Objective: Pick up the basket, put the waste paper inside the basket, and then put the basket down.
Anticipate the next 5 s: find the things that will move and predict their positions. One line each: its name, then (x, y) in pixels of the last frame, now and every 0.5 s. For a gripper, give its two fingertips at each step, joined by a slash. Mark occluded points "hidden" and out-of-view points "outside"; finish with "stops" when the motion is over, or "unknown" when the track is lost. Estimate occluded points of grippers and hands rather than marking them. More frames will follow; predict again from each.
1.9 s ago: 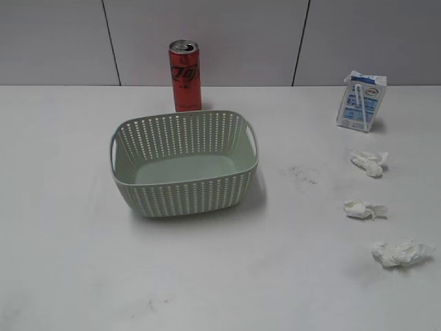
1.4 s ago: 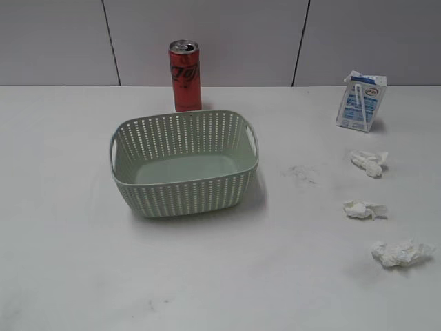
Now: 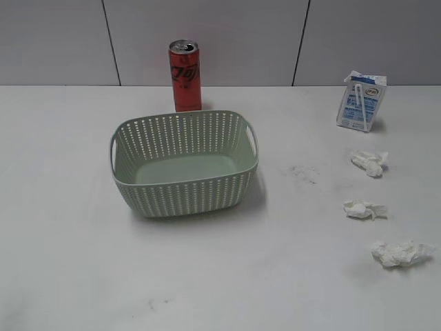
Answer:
green perforated plastic basket: (184, 163) (184, 163) (184, 163) (184, 163) (184, 168) (175, 166) (168, 159) (168, 157) (168, 156) (168, 156) (170, 151)
large crumpled white paper: (402, 254) (402, 254) (402, 254) (402, 254) (402, 254) (402, 254) (402, 254) (402, 254) (402, 255) (401, 257) (336, 170)
robot's left gripper: outside outside (86, 118)/(126, 118) (109, 166)/(146, 165) (127, 170)/(133, 170) (117, 170)/(117, 170) (103, 156)/(103, 156) (105, 154)/(105, 154) (106, 153)/(106, 153) (105, 153)/(105, 153) (108, 150)/(108, 150)
robot's right gripper: outside outside outside outside outside outside outside (414, 244)/outside (381, 255)/(420, 252) (395, 260)/(403, 260) (336, 177)/(339, 177)

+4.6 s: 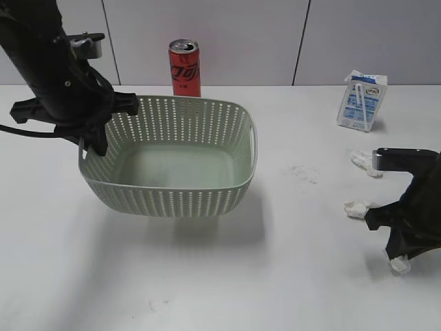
green perforated plastic basket: (168, 156) (171, 149) (172, 148) (170, 149) (168, 149) (167, 148) (168, 146) (168, 144) (169, 144) (169, 143) (169, 151)
large crumpled white paper: (400, 257) (304, 132) (198, 114) (205, 141) (212, 167) (216, 176) (216, 174) (217, 173) (217, 173) (218, 173) (216, 180)
small crumpled white paper: (365, 210) (365, 210) (365, 210) (365, 210) (365, 210) (350, 189) (324, 155) (293, 131) (241, 147) (199, 161) (198, 167)
robot's left gripper: (105, 153)/(105, 153) (109, 148)/(109, 148) (110, 147)/(110, 147) (109, 147)/(109, 147) (107, 146)/(107, 146) (104, 145)/(104, 145) (106, 144)/(106, 144) (108, 141)/(108, 141) (107, 141)/(107, 141) (108, 140)/(108, 140) (109, 150)/(109, 150)
robot's right gripper: (396, 259)/(401, 259) (302, 139)/(305, 138) (191, 109)/(210, 103) (246, 115)/(281, 104) (344, 176)/(385, 174) (343, 216)/(382, 216) (353, 217)/(359, 217) (248, 96)/(253, 95) (171, 93)/(206, 84) (307, 98)/(342, 92) (349, 150)/(382, 144)

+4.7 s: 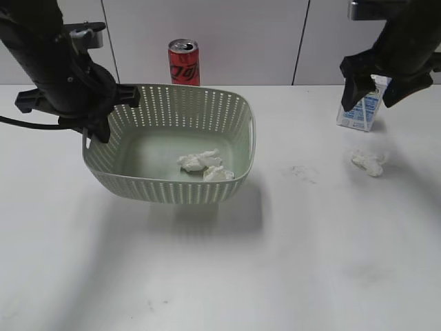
green perforated plastic basket: (169, 143) (169, 155) (170, 153) (172, 153) (173, 155) (174, 157) (205, 144) (207, 151) stops
large crumpled white paper: (218, 173) (216, 184) (217, 182) (220, 181) (223, 183) (225, 187) (249, 166) (246, 174) hidden hidden hidden
small crumpled white paper: (199, 161) (198, 171) (200, 170) (203, 169) (207, 170) (210, 173) (236, 157) (233, 164) stops
small crumpled white paper: (369, 163) (371, 163) (372, 157) (297, 94) hidden (153, 189) (181, 177) hidden hidden hidden hidden
robot's left gripper: (108, 140)/(108, 140) (109, 150)/(109, 150) (110, 149)/(110, 149) (113, 150)/(113, 150) (113, 153)/(113, 153) (116, 153)/(116, 153) (148, 149)/(148, 149) (143, 152)/(168, 149) (83, 86)/(129, 84) outside outside
robot's right gripper: (345, 111)/(380, 107) (351, 169)/(382, 161) (365, 166)/(368, 165) (254, 99)/(257, 98) (181, 114)/(214, 103) (327, 107)/(358, 103) (440, 157)/outside outside outside stops

